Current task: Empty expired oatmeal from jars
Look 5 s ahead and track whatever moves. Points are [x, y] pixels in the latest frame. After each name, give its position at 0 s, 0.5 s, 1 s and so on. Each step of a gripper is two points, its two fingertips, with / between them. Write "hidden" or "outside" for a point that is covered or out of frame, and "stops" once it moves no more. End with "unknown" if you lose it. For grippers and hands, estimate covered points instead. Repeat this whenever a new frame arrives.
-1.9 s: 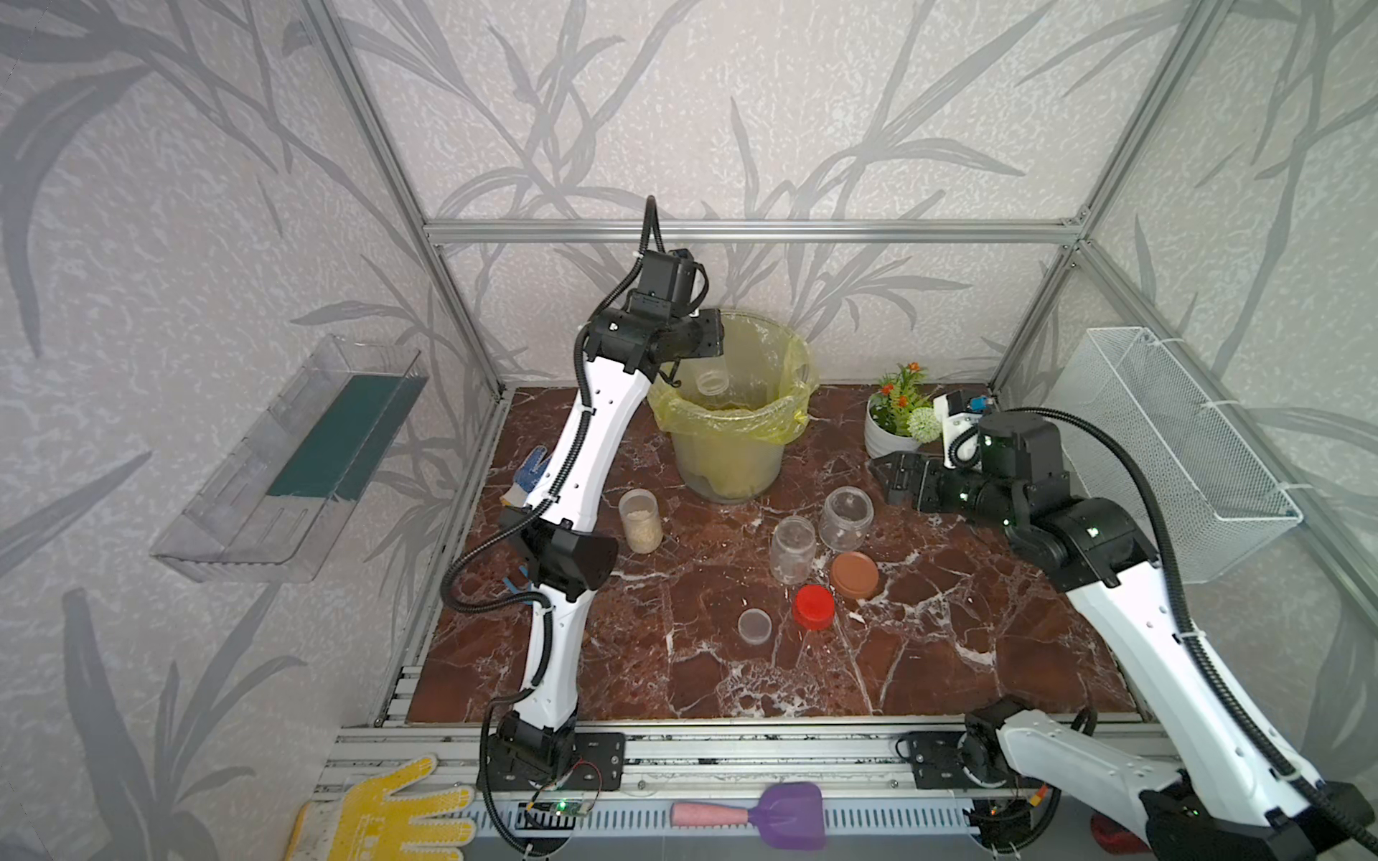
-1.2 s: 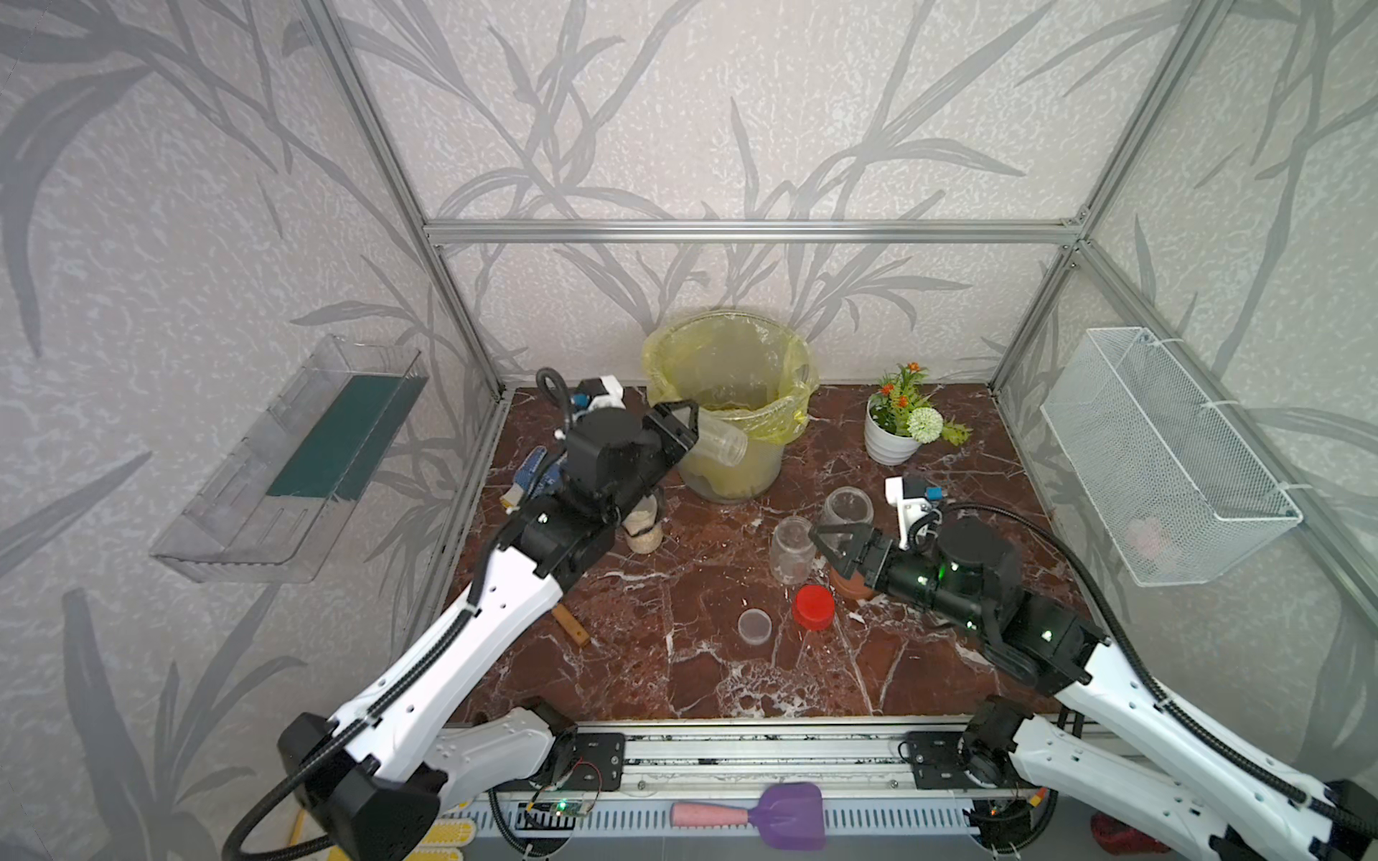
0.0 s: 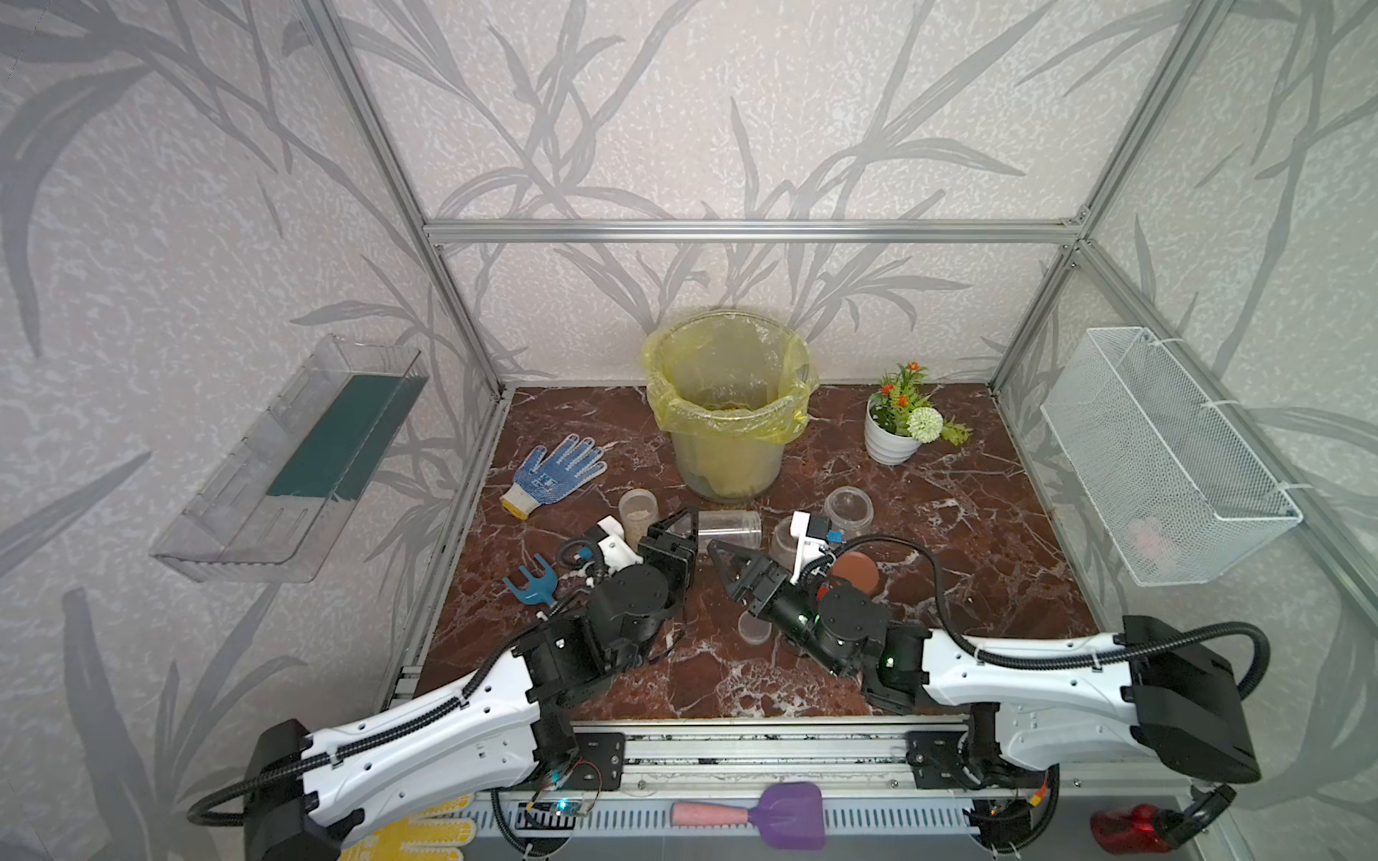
slim empty clear jar: [728, 530] [719, 534] [713, 534] [726, 573] hidden hidden hidden [726, 585] stops
left gripper: [693, 510]/[695, 547] [687, 510]/[689, 551] [683, 510]/[680, 553] [596, 553]/[607, 581] [600, 566]/[618, 599] [594, 567]/[613, 606] [590, 568]/[610, 610] [587, 568]/[607, 613] [574, 560]/[596, 609] stops
right gripper: [713, 545]/[730, 583] [713, 510]/[723, 551] [710, 508]/[723, 549] [726, 547]/[738, 590] [713, 566]/[737, 595] [707, 574]/[736, 601] [699, 585]/[724, 615] [650, 569]/[671, 598] [619, 551]/[639, 573] [607, 532]/[632, 552] [609, 523]/[641, 538]

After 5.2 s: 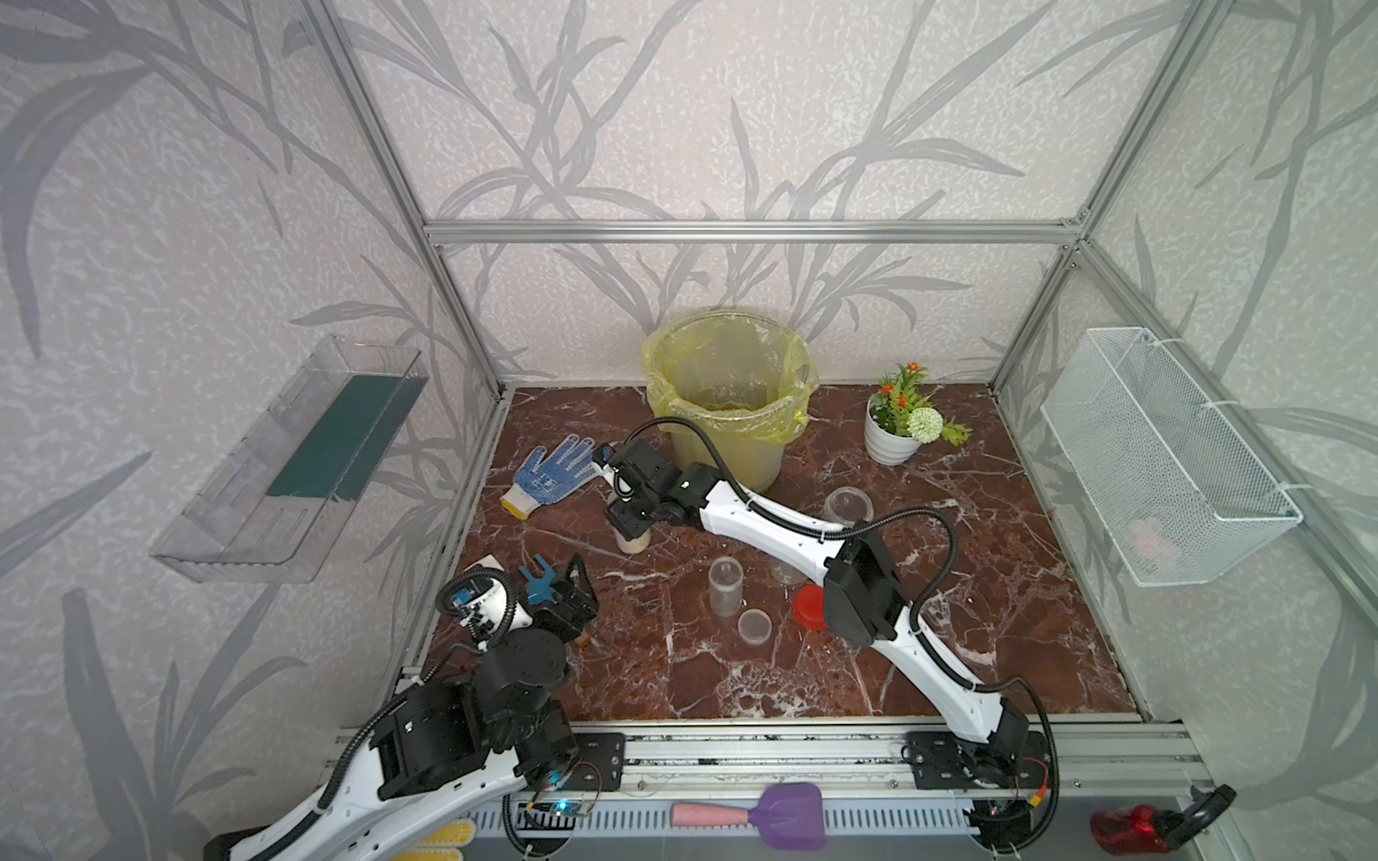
clear oatmeal jar: [631, 523] [698, 491] [745, 481] [774, 491] [786, 494] [790, 493] [798, 493] [805, 493] [804, 493] [791, 503] [791, 516]
clear round jar lid: hidden [738, 441] [755, 448] [785, 462] [798, 467] [804, 474] [818, 481] [831, 484] [829, 481] [810, 485] [810, 498]
left gripper: [575, 555]/[596, 609] [654, 555]/[673, 567] [712, 541]/[731, 544] [751, 514]/[773, 538] [767, 504]/[791, 535] [767, 499]/[788, 529] [773, 491]/[792, 524] [782, 486]/[801, 523] [782, 486]/[801, 523] [766, 502]/[787, 535] [764, 516]/[785, 548]
right gripper: [609, 519]/[644, 532] [681, 481]/[717, 507] [733, 466]/[766, 500] [768, 471]/[794, 509] [784, 475]/[809, 515] [832, 464]/[857, 502] [848, 459]/[874, 494] [827, 463]/[857, 495] [818, 471]/[854, 497] [804, 494]/[842, 514] [808, 518]/[850, 533]

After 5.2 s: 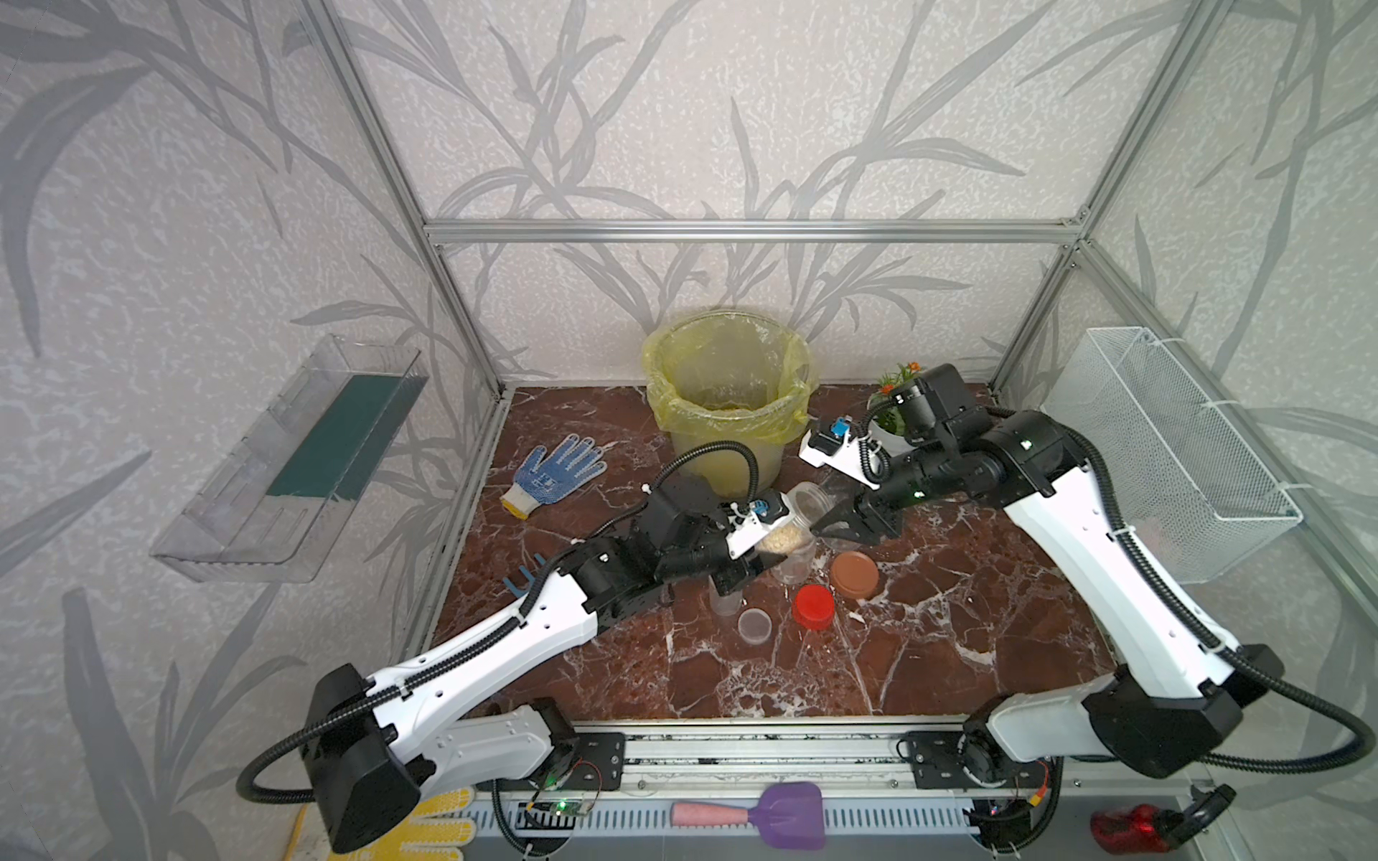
clear oatmeal jar: [792, 521] [789, 502] [788, 496] [788, 499] [786, 507] [785, 514] [785, 519] [788, 523] [779, 512] [767, 502] [762, 495]
clear round jar lid: [812, 504] [804, 487] [802, 480] [803, 481] [803, 486] [802, 491] [805, 495] [811, 502] [799, 493] [786, 480] [779, 476]
left gripper: [764, 521]/[786, 553] [761, 504]/[783, 538] [760, 498]/[782, 532] [760, 501]/[782, 533] [760, 509]/[782, 539] [758, 516]/[784, 547] [756, 521]/[786, 556] [756, 524]/[786, 561] [747, 514]/[777, 549] [736, 502]/[767, 538] [734, 497]/[760, 532]
right gripper: [812, 527]/[855, 540] [829, 503]/[866, 525] [810, 480]/[844, 504] [777, 466]/[810, 487] [777, 483]/[814, 503] [787, 501]/[829, 515] [799, 518]/[843, 524] [810, 527]/[853, 534] [829, 536]/[872, 545] [829, 530]/[874, 551] [799, 495]/[842, 519]

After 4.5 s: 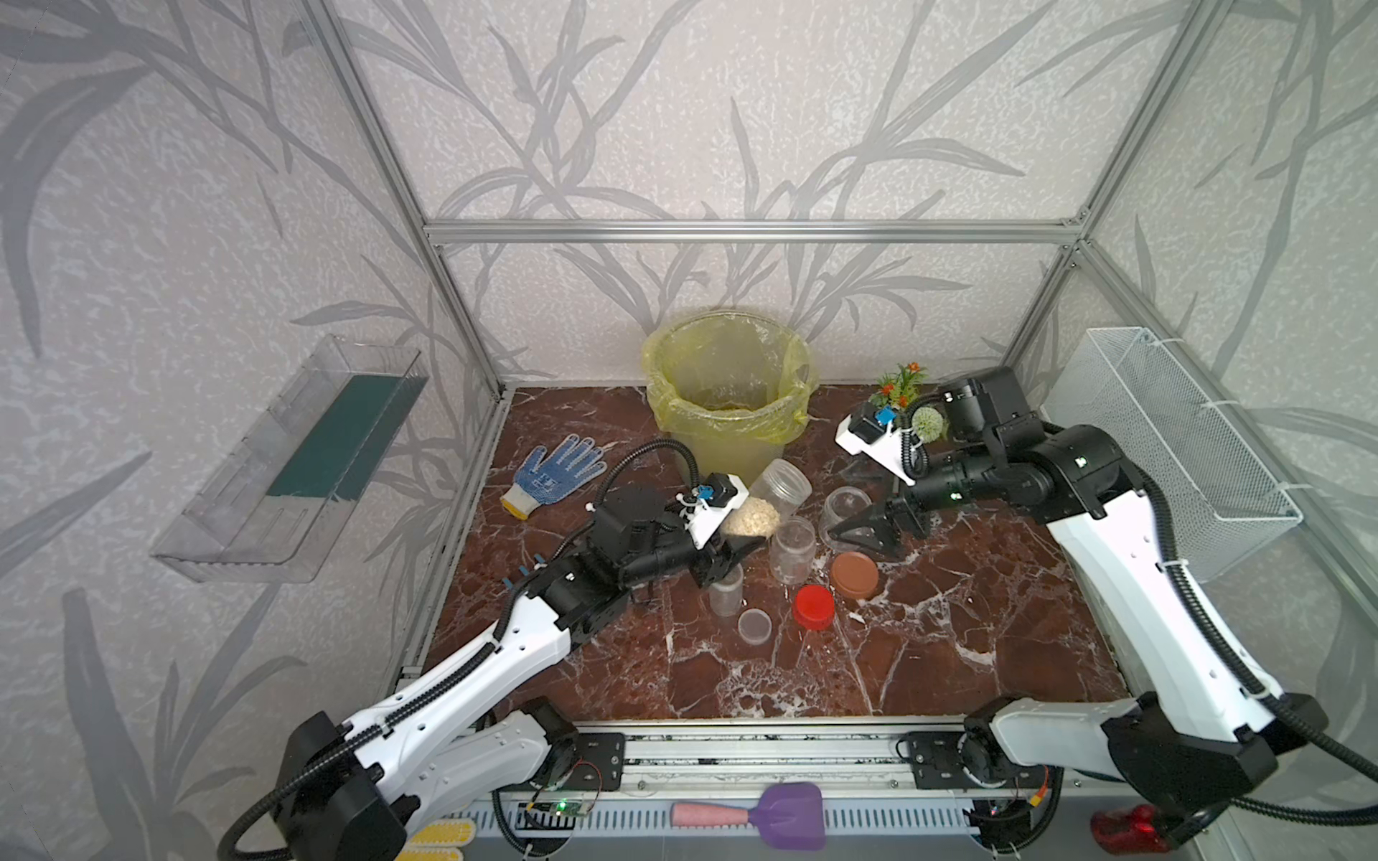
clear oatmeal jar: [767, 502] [762, 495] [764, 497] [764, 497] [764, 497] [753, 493] [744, 493] [704, 494] [627, 494] [586, 509] [544, 524]
clear round jar lid: [786, 480] [779, 476] [784, 478] [784, 478] [782, 478] [770, 469] [763, 465] [752, 484] [730, 526] [695, 562] [661, 598]
left gripper: [736, 502]/[767, 538] [734, 497]/[760, 532] [736, 499]/[760, 534] [736, 499]/[760, 534] [736, 499]/[760, 534] [725, 494]/[755, 529] [713, 496]/[749, 530] [674, 506]/[713, 530] [601, 518]/[647, 521] [561, 534]/[610, 532] [521, 550]/[574, 542]
right gripper: [829, 530]/[874, 551] [799, 495]/[842, 519] [775, 451]/[810, 479] [764, 460]/[802, 483] [760, 467]/[799, 487] [755, 464]/[792, 481] [761, 452]/[775, 479] [758, 474]/[765, 502] [728, 542]/[754, 547] [687, 571]/[716, 579] [646, 601]/[677, 611]

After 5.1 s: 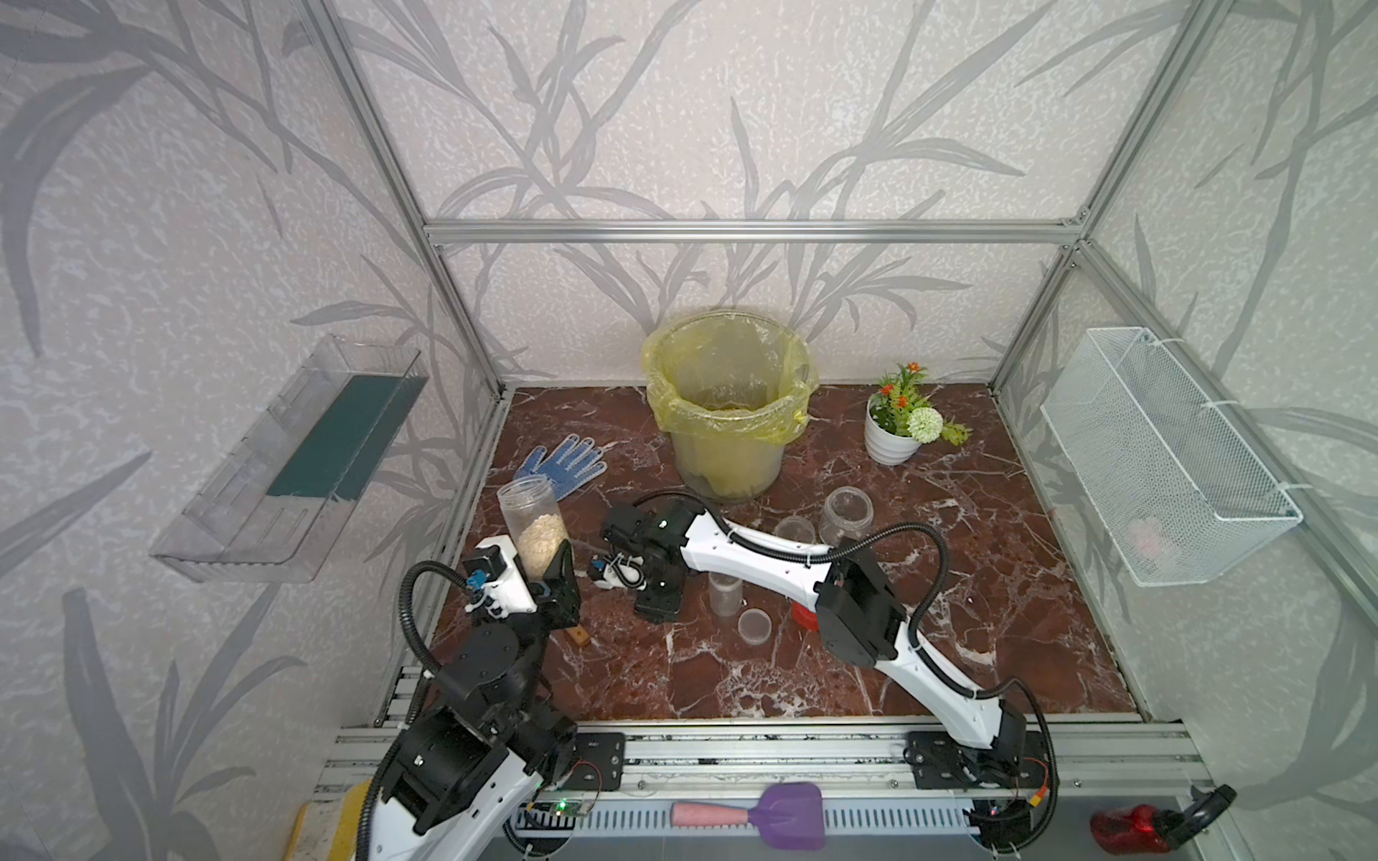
clear oatmeal jar: [536, 527] [552, 504] [592, 465] [704, 377] [728, 340] [728, 332] [710, 336] [696, 344] [684, 352] [674, 353] [670, 344]
left gripper: [512, 553]/[566, 545] [530, 532]/[581, 524] [570, 491]/[618, 488] [685, 394]/[713, 411] [707, 354]/[735, 375] [708, 343]/[734, 362] [690, 340]/[720, 352] [675, 345]/[700, 363] [661, 350]/[680, 375] [651, 346]/[669, 381] [649, 329]/[673, 376]
right gripper: [637, 607]/[670, 618] [640, 587]/[671, 598] [682, 517]/[712, 534] [777, 407]/[801, 430] [737, 346]/[767, 376] [722, 316]/[748, 354] [695, 306]/[731, 345] [685, 313]/[718, 356] [675, 320]/[705, 367] [667, 322]/[696, 372] [661, 313]/[691, 365]

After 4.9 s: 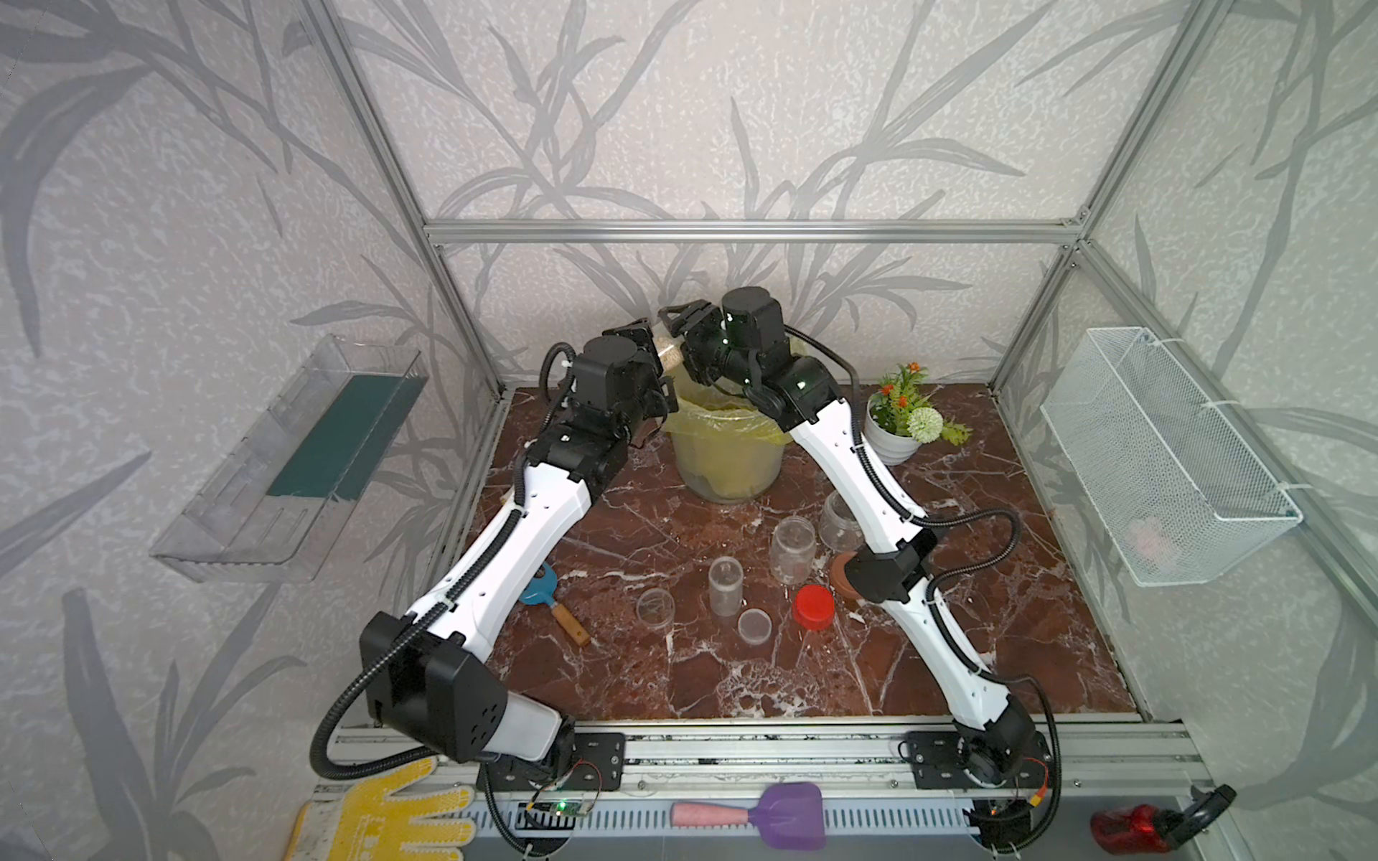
clear oatmeal jar: [670, 344] [674, 340] [685, 344] [694, 352] [708, 358] [720, 369] [731, 375] [719, 354] [706, 332] [679, 373] [648, 439]
left gripper: [648, 329]/[672, 377] [655, 327]/[678, 372] [665, 331]/[685, 375] [677, 333]/[680, 375] [701, 331]/[684, 369] [725, 342]/[701, 377] [744, 358]/[722, 386] [725, 329]/[705, 366] [706, 300]/[688, 347] [669, 345]/[663, 391] [627, 420]/[635, 463]
right gripper: [661, 314]/[691, 366] [661, 306]/[691, 362] [672, 316]/[702, 368] [759, 312]/[784, 337] [831, 333]/[848, 359] [864, 383]/[876, 416] [879, 431]/[890, 468] [851, 414]/[864, 450] [823, 397]/[838, 432] [759, 429]/[780, 464] [683, 480]/[713, 517]

